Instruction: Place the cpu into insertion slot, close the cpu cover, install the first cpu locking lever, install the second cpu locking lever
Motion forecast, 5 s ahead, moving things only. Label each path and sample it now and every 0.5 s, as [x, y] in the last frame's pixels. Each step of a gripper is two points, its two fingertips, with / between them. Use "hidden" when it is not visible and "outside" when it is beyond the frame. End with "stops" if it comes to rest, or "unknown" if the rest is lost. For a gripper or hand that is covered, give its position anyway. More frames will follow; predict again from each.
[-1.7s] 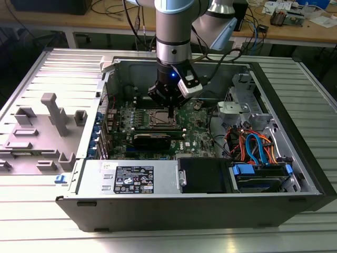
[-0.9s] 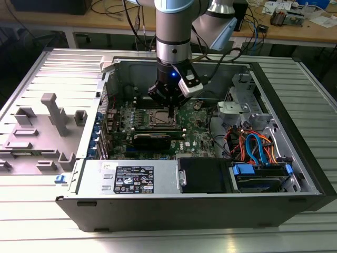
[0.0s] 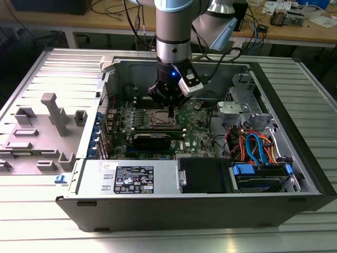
gripper: [171, 115]/[171, 115] [171, 115]/[171, 115] [171, 116]/[171, 116] [171, 119]/[171, 119] [168, 120]/[168, 120] [161, 121]/[161, 121] [161, 121]/[161, 121] [161, 121]/[161, 121] [161, 121]/[161, 121] [158, 121]/[158, 121] [158, 122]/[158, 122]

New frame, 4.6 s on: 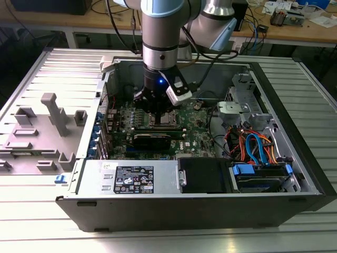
gripper: [158, 122]/[158, 122] [158, 122]/[158, 122] [158, 124]/[158, 124] [157, 123]/[156, 123] [154, 124]/[154, 124] [153, 124]/[153, 124] [151, 125]/[150, 125] stops

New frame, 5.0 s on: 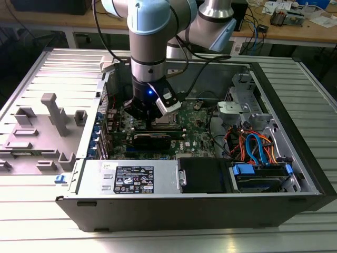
gripper: [149, 126]/[149, 126] [149, 126]/[149, 126] [149, 126]/[149, 126] [149, 126]/[148, 126] [149, 126]/[148, 126] [149, 124]/[148, 124] [148, 123]/[148, 123] [148, 120]/[148, 120] [148, 118]/[148, 118] [148, 116]/[148, 116] [148, 114]/[148, 114]

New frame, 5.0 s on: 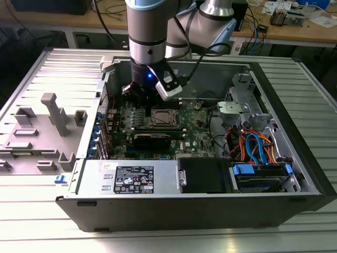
gripper: [148, 114]/[148, 114] [148, 111]/[148, 111] [153, 111]/[153, 111] [156, 111]/[155, 111] [155, 110]/[154, 110] [157, 112]/[157, 112] [158, 119]/[157, 119] [157, 120]/[157, 120] [155, 120]/[155, 120] [155, 122]/[154, 122] [154, 125]/[153, 125]

